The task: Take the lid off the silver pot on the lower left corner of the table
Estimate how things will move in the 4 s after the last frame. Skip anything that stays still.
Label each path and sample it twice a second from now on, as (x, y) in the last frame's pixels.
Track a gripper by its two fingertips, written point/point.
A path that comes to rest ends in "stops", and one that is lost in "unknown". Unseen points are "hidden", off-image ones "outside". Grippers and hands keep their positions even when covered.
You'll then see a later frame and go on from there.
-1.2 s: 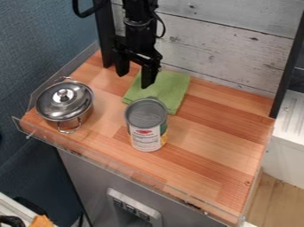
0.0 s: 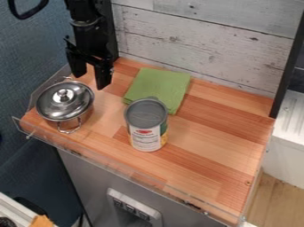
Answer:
silver pot lid: (64, 100) (64, 100) (64, 100) (65, 97) (66, 93) (110, 90) (156, 132) (191, 168) (195, 170)
black robot gripper: (79, 76)/(101, 88) (63, 83)/(85, 96) (52, 84)/(74, 98) (56, 85)/(74, 96) (61, 86)/(74, 94) (105, 86)/(117, 95) (151, 127)/(163, 137) (187, 161)/(199, 171) (190, 161)/(202, 171)

